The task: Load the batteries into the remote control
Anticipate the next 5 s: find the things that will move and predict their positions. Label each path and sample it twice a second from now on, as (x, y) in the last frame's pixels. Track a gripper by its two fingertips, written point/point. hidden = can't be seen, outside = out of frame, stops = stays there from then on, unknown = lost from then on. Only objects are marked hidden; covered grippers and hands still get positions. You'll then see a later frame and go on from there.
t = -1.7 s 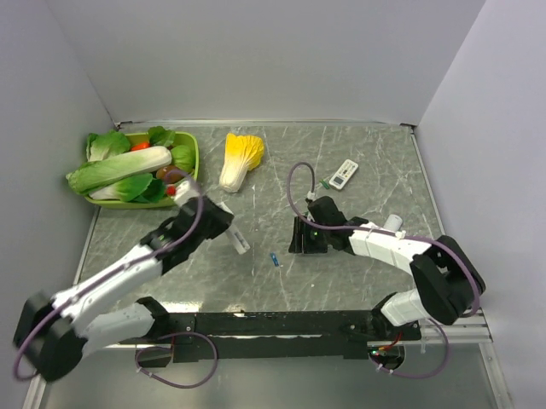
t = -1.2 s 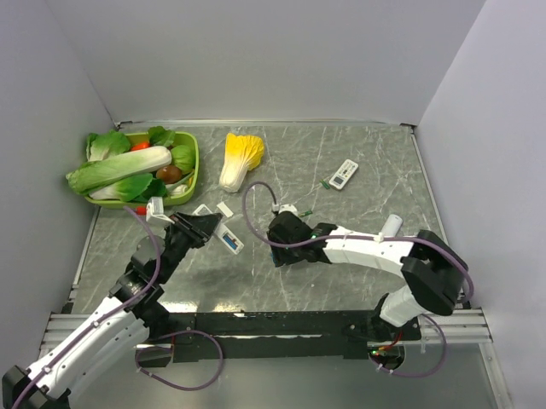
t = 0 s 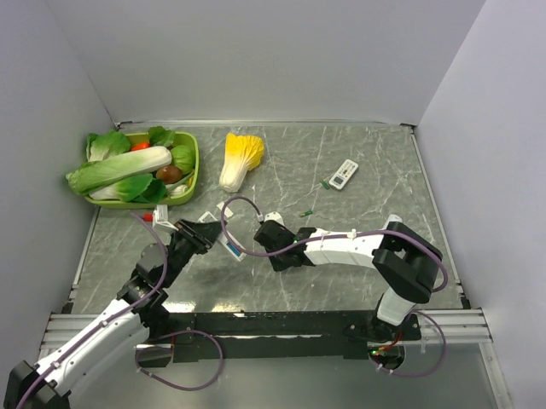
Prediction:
white remote control with open battery compartment: (223, 236) (228, 236) (233, 236) (232, 236) (232, 236) (231, 235) (230, 234) (232, 235) (233, 235) (239, 232) (245, 232)
blue battery: hidden hidden (261, 238) (251, 243) (245, 247) (244, 247) (243, 245) (245, 247) (246, 247) (250, 246) (254, 246)
robot's left gripper: (222, 222)/(224, 221) (230, 224)/(231, 223) (234, 221)/(234, 220) (234, 221)/(235, 221) (233, 220)/(234, 219) (233, 219)/(234, 218) (234, 219)/(234, 218) (233, 219)/(233, 217) (236, 219)/(236, 218) (243, 215)/(243, 213) (249, 217)/(249, 215)
robot's right gripper: (277, 263)/(278, 263) (274, 246)/(275, 245) (269, 247)/(270, 246) (258, 249)/(259, 248) (257, 254)/(258, 253) (256, 253)/(257, 252) (252, 250)/(253, 249) (249, 252)/(254, 247) (249, 251)/(258, 235) (268, 251)/(269, 234) (263, 259)/(259, 243)

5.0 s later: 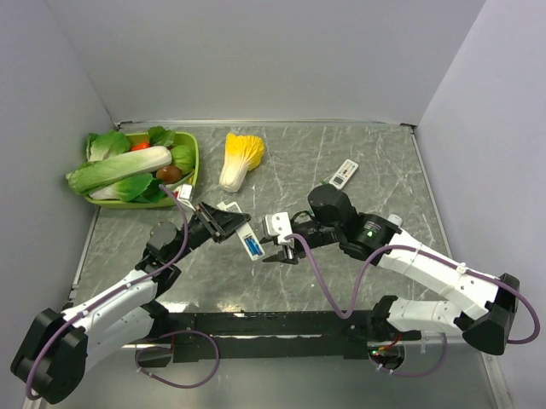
white remote control with open battery compartment: (245, 232) (246, 233) (247, 233) (247, 233) (246, 232) (245, 231) (244, 231) (244, 232) (247, 233) (257, 237) (260, 243)
robot's left gripper: (249, 217)/(249, 215) (252, 219)/(252, 217) (254, 219)/(254, 218) (255, 219)/(256, 218) (254, 219)/(254, 217) (252, 219)/(253, 217) (251, 216)/(251, 215) (251, 217)/(251, 216) (250, 218)/(251, 217) (256, 223)/(260, 221) (258, 237)/(263, 237)
robot's right gripper: (263, 259)/(259, 243) (259, 259)/(256, 247) (259, 257)/(256, 248) (257, 254)/(256, 250) (253, 253)/(253, 253) (248, 253)/(248, 253) (243, 248)/(243, 247) (244, 232)/(246, 224) (251, 241)/(259, 233) (271, 253)/(285, 252) (276, 252)/(291, 255)

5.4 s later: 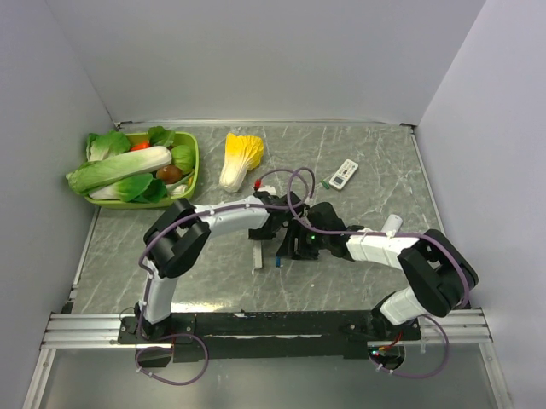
white remote control with open battery compartment: (257, 245) (245, 248) (239, 244) (234, 241) (231, 237) (246, 233) (256, 231) (258, 228) stops
blue battery: (278, 261) (290, 262) hidden hidden hidden (273, 241) (275, 246) (273, 247) (273, 246) (271, 244) (268, 239)
robot's left gripper: (251, 236)/(257, 236) (240, 239)/(245, 238) (225, 227)/(229, 224) (225, 220)/(228, 218) (232, 222)/(232, 221) (248, 219)/(249, 217) (261, 218)/(262, 216) (263, 214)/(263, 212) stops
robot's right gripper: (278, 253)/(292, 256) (280, 256)/(294, 257) (284, 262)/(295, 260) (292, 263)/(293, 263) (291, 252)/(291, 252) (274, 235)/(274, 235) (275, 246)/(275, 246) (274, 248)/(274, 248) (274, 245)/(274, 245) (272, 243)/(274, 241) (268, 240)/(271, 237)

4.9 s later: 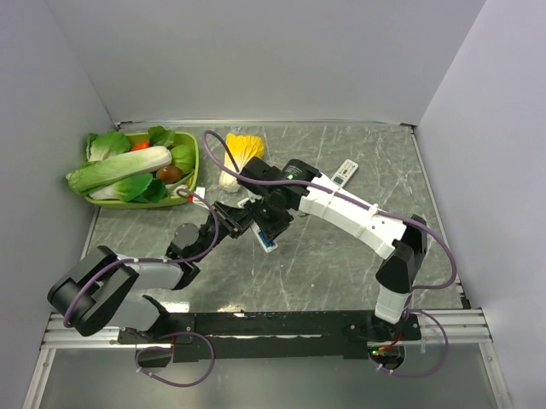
white remote control with open battery compartment: (258, 225) (257, 223) (254, 223) (256, 228) (257, 229) (257, 230) (257, 229) (255, 228) (251, 227) (239, 228) (222, 228)
blue battery: (268, 239) (268, 239) (265, 238) (264, 243) (265, 245) (265, 245) (265, 244) (263, 243) (259, 241) (247, 241) (232, 240)
robot's left gripper: (261, 211)/(262, 209) (260, 209)/(260, 207) (258, 208)/(258, 206) (260, 214)/(260, 212) (264, 215)/(264, 213) (265, 216)/(266, 214) (266, 215)/(266, 214) (263, 215)/(264, 213) (259, 214)/(259, 211) (239, 208)/(241, 206) (219, 216)/(222, 214)
robot's right gripper: (267, 240)/(271, 237) (264, 239)/(272, 234) (280, 238)/(287, 224) (276, 260)/(273, 239) (268, 257)/(263, 241) (268, 254)/(264, 242) (265, 252)/(262, 244) (263, 251)/(261, 244) (259, 249)/(257, 242) (254, 237)/(254, 215) (245, 225)/(256, 208)

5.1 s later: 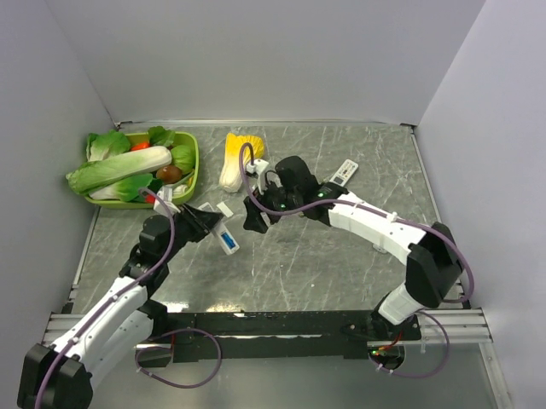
white remote control with open battery compartment: (219, 228) (216, 232) (215, 225) (216, 226) (210, 225) (192, 241) (184, 242) (185, 241) (188, 240) (187, 240) (179, 242)
blue battery: (229, 240) (228, 243) (228, 237) (229, 238) (223, 237) (205, 250) (198, 250) (198, 249) (202, 248) (201, 249) (193, 250)
small white battery cover: (224, 209) (224, 209) (224, 209) (224, 209) (224, 209) (224, 209) hidden hidden (267, 266) (278, 272) (281, 273)
robot's left gripper: (218, 216)/(221, 214) (216, 221)/(218, 219) (217, 210)/(218, 209) (217, 211)/(219, 210) (213, 212)/(215, 211) (186, 230)/(189, 227) (177, 231)/(180, 228) (177, 231)/(180, 228) (181, 229)/(184, 225) (184, 229)/(187, 225) (172, 231)/(175, 228)
robot's right gripper: (244, 226)/(256, 210) (235, 239)/(243, 227) (231, 243)/(235, 237) (234, 241)/(235, 240) (228, 240)/(235, 234) (233, 218)/(241, 211) (221, 212)/(226, 205) (225, 217)/(227, 215) (259, 255)/(262, 252) (278, 270)/(284, 257) (275, 280)/(272, 263)

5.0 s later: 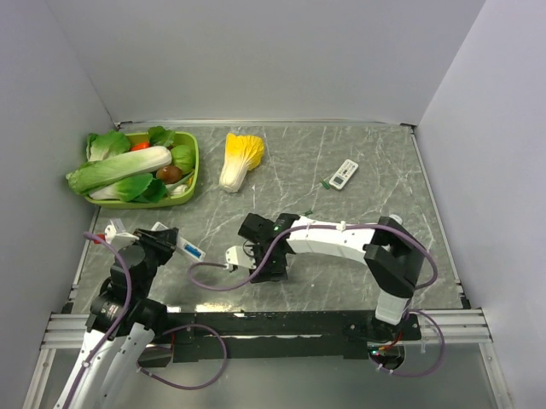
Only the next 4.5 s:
white remote control with open battery compartment: (178, 242) (178, 244) (180, 243) (189, 243) (207, 243) (211, 240) (227, 244) (242, 241) (245, 232) (247, 226)
blue battery: (193, 251) (192, 251) (195, 251) (203, 251) (219, 252) (222, 251) (236, 256) (249, 257) hidden hidden
small white battery cover: (281, 273) (281, 268) (280, 270) (281, 270) (306, 310) (318, 318) stops
robot's left gripper: (172, 232)/(175, 228) (171, 234)/(174, 230) (174, 232)/(177, 229) (184, 231)/(187, 228) (204, 232)/(207, 229) (209, 228)/(212, 226) (227, 237)/(230, 235) (244, 229)/(247, 227) (239, 228)/(244, 225) (200, 221)/(217, 212)
robot's right gripper: (275, 280)/(271, 263) (275, 283)/(270, 269) (269, 279)/(265, 270) (267, 276)/(266, 271) (263, 254)/(263, 254) (275, 263)/(284, 246) (266, 267)/(283, 251) (236, 250)/(255, 238) (243, 253)/(251, 247) (265, 258)/(269, 248)

